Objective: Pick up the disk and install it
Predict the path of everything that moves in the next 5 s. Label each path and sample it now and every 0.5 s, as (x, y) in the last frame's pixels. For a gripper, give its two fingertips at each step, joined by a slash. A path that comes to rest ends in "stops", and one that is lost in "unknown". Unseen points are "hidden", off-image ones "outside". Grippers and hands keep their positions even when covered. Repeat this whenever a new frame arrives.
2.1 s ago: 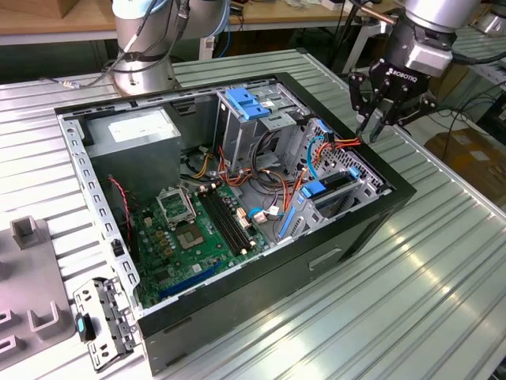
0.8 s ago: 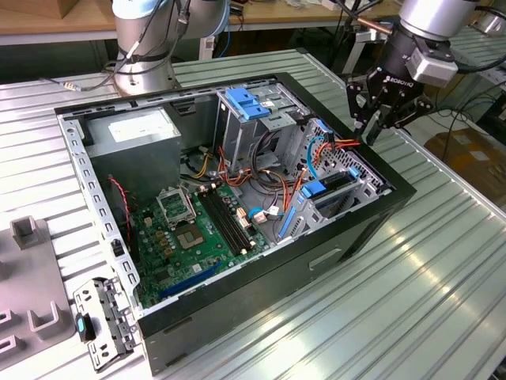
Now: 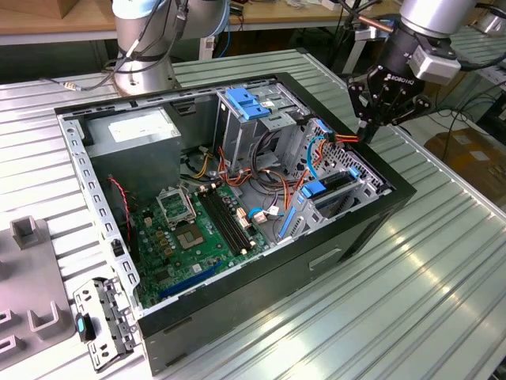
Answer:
gripper: (362, 136)/(366, 137) (360, 137)/(364, 138) (358, 137)/(362, 138) (358, 138)/(362, 139) (357, 138)/(361, 139) (357, 138)/(361, 139) (355, 138)/(359, 140) (354, 139)/(358, 141) stops

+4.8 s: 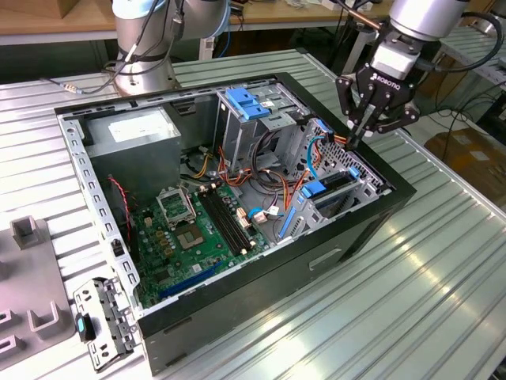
multicolored SATA power cable: (331, 142) (331, 142) (331, 142) (330, 142) (330, 142) (328, 143) (326, 145) (323, 146) (324, 149) (324, 151) (324, 154)
gripper: (352, 140)/(355, 142) (351, 140)/(355, 142) (348, 141)/(352, 143) (347, 142)/(350, 144) (346, 142)/(350, 144) (342, 144)/(346, 147) (341, 147)/(344, 149) (338, 149)/(341, 151) (338, 151)/(341, 154) (341, 156)/(344, 159) (342, 160)/(345, 162)

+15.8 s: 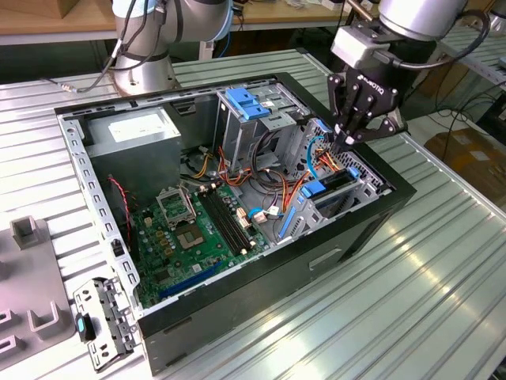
gripper: (339, 147)/(340, 147) (335, 140)/(335, 141) (329, 134)/(329, 134) (326, 131)/(327, 132) (324, 129)/(324, 129) (324, 126)/(327, 129) (326, 127)/(329, 130) (324, 126)/(327, 128) (328, 129)/(335, 133) (326, 132)/(333, 136) (326, 135)/(333, 140)

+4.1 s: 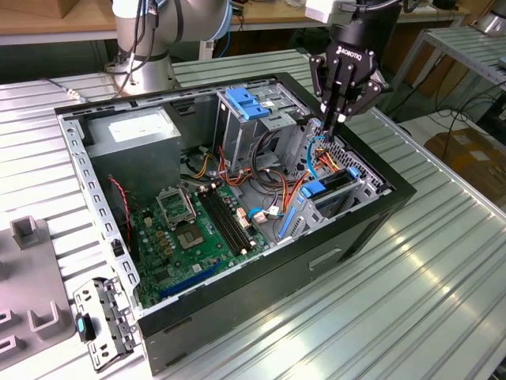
gripper: (328, 129)/(335, 133) (326, 132)/(332, 137) (326, 136)/(333, 140) (329, 139)/(332, 140) (329, 139)/(332, 140) (329, 139)/(332, 140) (329, 139)/(332, 141) (330, 141)/(333, 143) (330, 142)/(333, 144) (332, 146)/(335, 148) (331, 149)/(333, 151)

